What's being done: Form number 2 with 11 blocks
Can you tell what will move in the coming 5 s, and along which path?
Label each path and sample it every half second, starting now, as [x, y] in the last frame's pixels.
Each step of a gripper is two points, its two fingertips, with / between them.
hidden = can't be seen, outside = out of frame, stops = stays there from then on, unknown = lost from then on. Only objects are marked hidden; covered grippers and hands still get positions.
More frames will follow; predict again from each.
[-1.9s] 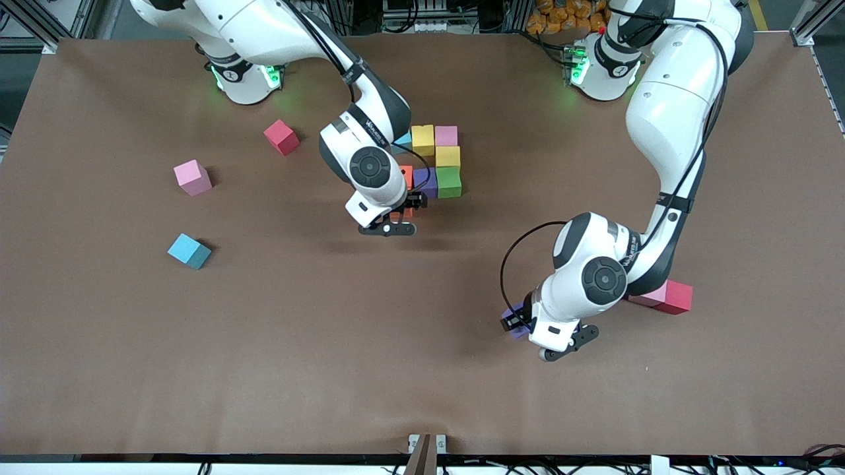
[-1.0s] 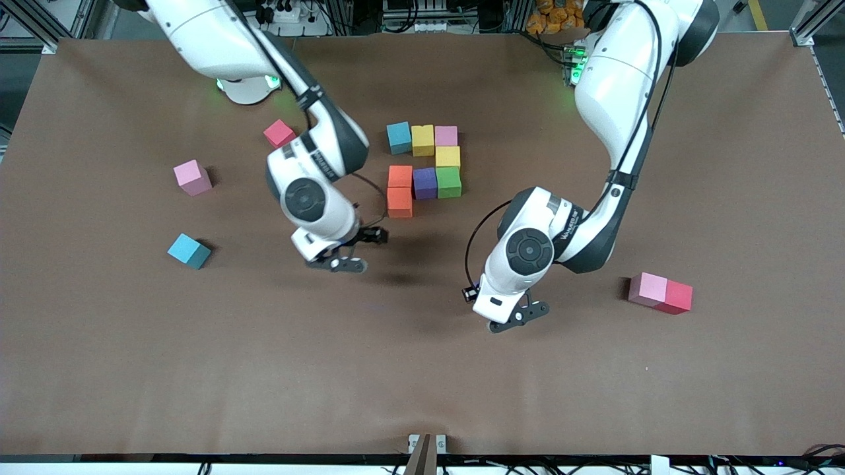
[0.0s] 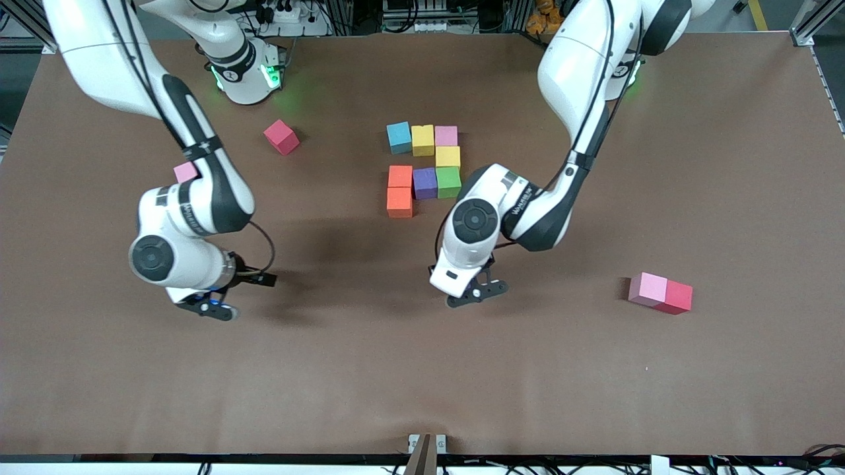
light blue block: hidden hidden [189, 251] [189, 251] [189, 251] [189, 251] [189, 251] [192, 253] [200, 257] [210, 261] [221, 265]
robot's left gripper: [447, 279]/[469, 273] [415, 268]/[437, 262] [396, 251]/[417, 246] [391, 240]/[411, 236] [393, 239]/[413, 235] [392, 237]/[413, 233] [390, 233]/[410, 230] stops
robot's right gripper: [236, 270]/[270, 279] [178, 270]/[209, 288] [168, 260]/[194, 283] [166, 249]/[191, 272] [161, 247]/[187, 267] [168, 244]/[194, 264] [175, 242]/[201, 260] [185, 247]/[202, 259] [185, 258]/[205, 265] [197, 264]/[218, 264] [207, 268]/[228, 264]

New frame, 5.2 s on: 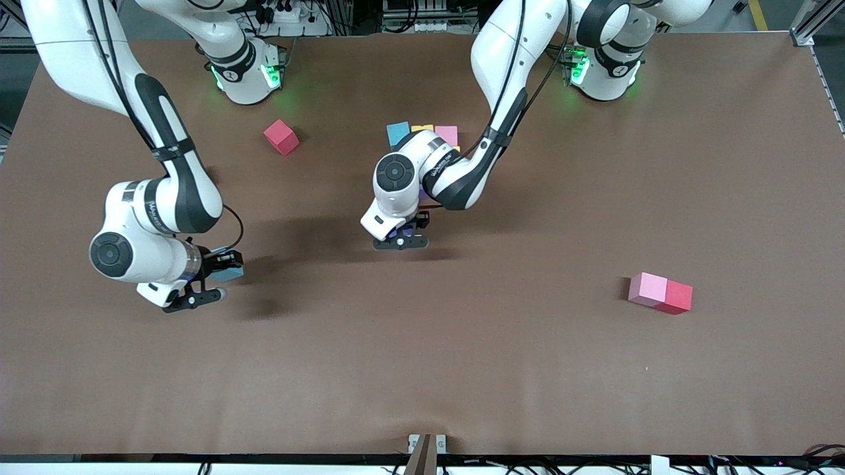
light blue block: [224, 267] [227, 267] [228, 268] [227, 270] [228, 270] [227, 272] [226, 273] [251, 274] hidden hidden hidden
robot's left gripper: [390, 230]/[410, 229] [391, 231]/[412, 230] [391, 231]/[411, 230] [389, 228]/[409, 227] [386, 227]/[417, 225] [385, 226]/[417, 223] [381, 223]/[415, 221] [393, 237]/[431, 232] [490, 267]/[533, 252] [626, 283]/[669, 269] [636, 288]/[676, 274]
robot's right gripper: [215, 269]/[236, 264] [219, 270]/[240, 263] [219, 271]/[240, 264] [218, 273]/[240, 266] [219, 273]/[240, 266] [219, 274]/[240, 266] [218, 275]/[239, 268] [235, 283]/[257, 274] [302, 275]/[322, 261] [389, 254]/[403, 236] [429, 230]/[432, 209]

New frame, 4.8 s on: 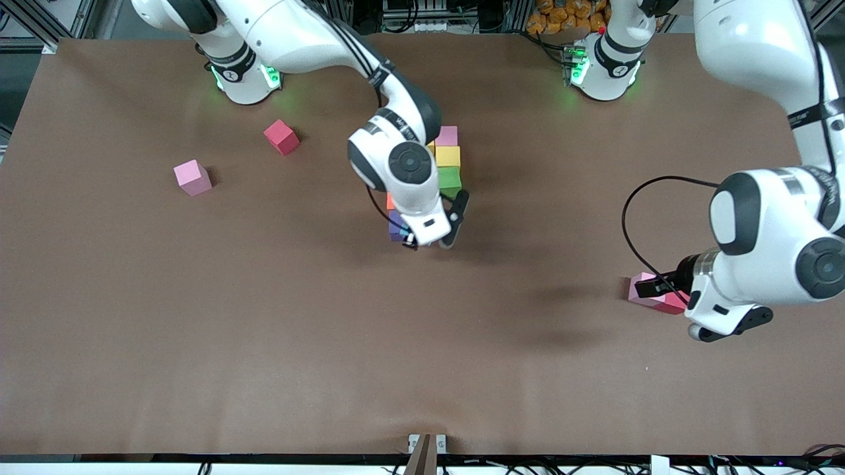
robot's left gripper: [641, 287]/[681, 273] [642, 291]/[681, 277] [673, 293]/[708, 276] [685, 296]/[724, 279] [675, 301]/[708, 280] [666, 307]/[684, 273] [667, 303]/[678, 268] [661, 308]/[667, 272] [658, 306]/[665, 270] [655, 309]/[660, 273] [650, 307]/[655, 271]
robot's right gripper: [416, 241]/[424, 221] [441, 224]/[441, 203] [435, 230]/[434, 210] [428, 237]/[427, 217] stops

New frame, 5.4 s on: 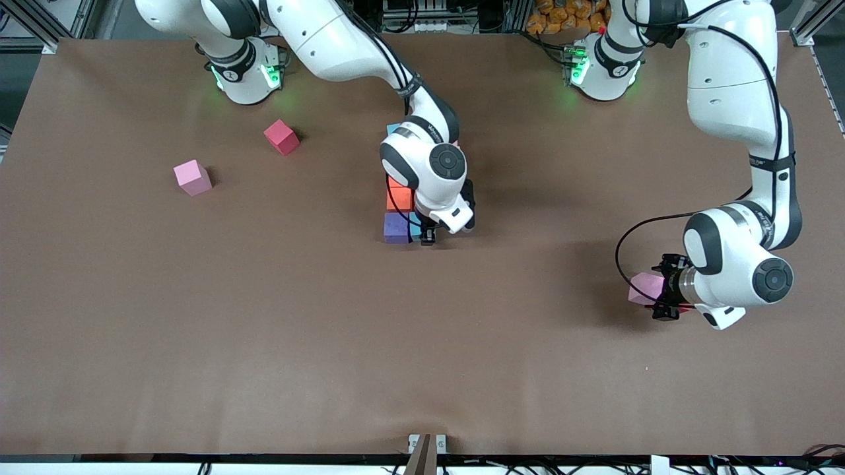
pink block: [647, 289] [647, 289] [646, 289] [633, 297] [619, 305] [607, 305] [589, 304] [568, 296] [541, 284] [508, 267] [487, 251]
robot's left gripper: [650, 307]/[655, 272] [643, 308]/[647, 273] [642, 306]/[645, 277] [627, 309]/[631, 289] [612, 317]/[618, 297] [601, 316]/[607, 296] [585, 317]/[591, 296] [563, 309]/[570, 288] [533, 297]/[540, 276] [502, 282]/[508, 260] [479, 258]/[481, 237]
robot's right gripper: [423, 238]/[423, 219] [422, 238]/[422, 219] [421, 243]/[420, 213] [421, 244]/[420, 213] [420, 242]/[420, 211] [421, 240]/[420, 209] [422, 236]/[421, 204] [405, 246]/[410, 211] [329, 287]/[350, 253] [229, 308]/[269, 286] [124, 279]/[169, 266]

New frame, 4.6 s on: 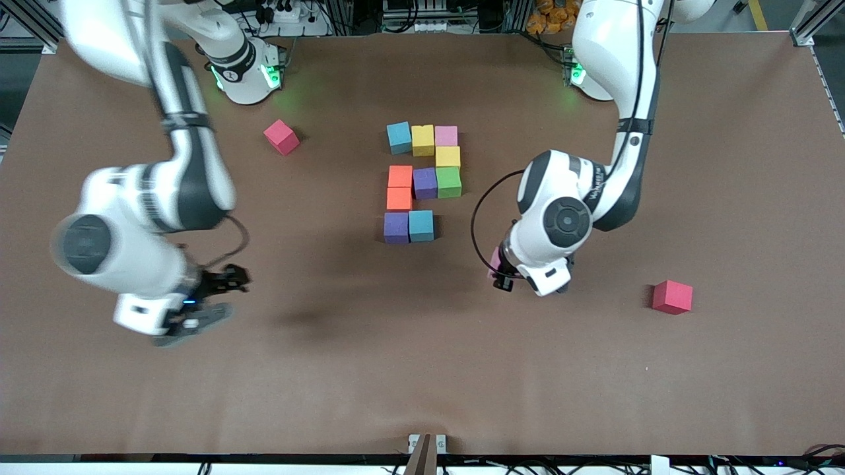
pink block: [502, 264] [484, 248] [480, 245] [470, 240] [464, 237] [458, 235] [453, 233] [447, 230] stops
robot's left gripper: [497, 277]/[502, 256] [478, 256]/[479, 235] [475, 257]/[473, 236] [466, 249]/[464, 229] [458, 246]/[457, 227] [453, 244]/[452, 225] [448, 244]/[446, 225] [443, 242]/[442, 223] stops
robot's right gripper: [205, 308]/[246, 288] [119, 267]/[165, 255] [80, 220]/[132, 209] [61, 188]/[115, 182] [40, 174]/[97, 168] [33, 177]/[92, 172] [34, 177]/[91, 174] [42, 177]/[99, 175] stops

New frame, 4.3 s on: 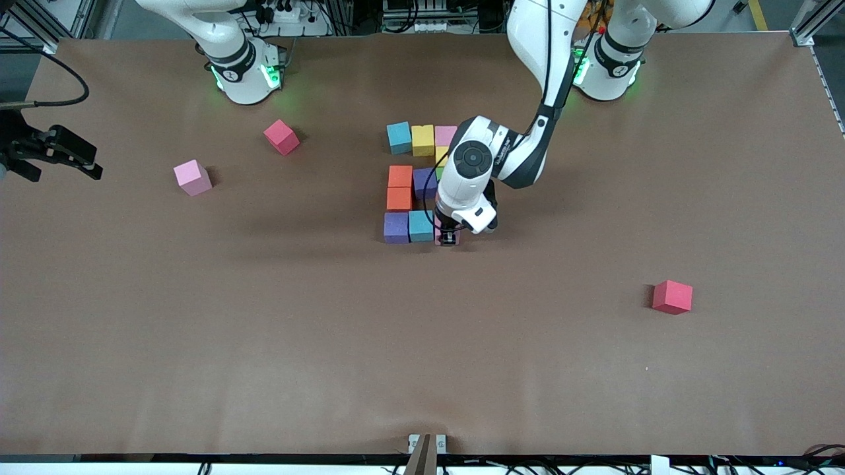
robot's left gripper: [442, 240]/[441, 222] [442, 239]/[441, 221] [439, 236]/[438, 218] [442, 239]/[440, 216] [442, 242]/[440, 210] [448, 244]/[445, 208] [474, 266]/[472, 227] [531, 281]/[538, 239] [589, 278]/[611, 241] [620, 268]/[652, 236] [633, 263]/[669, 233]

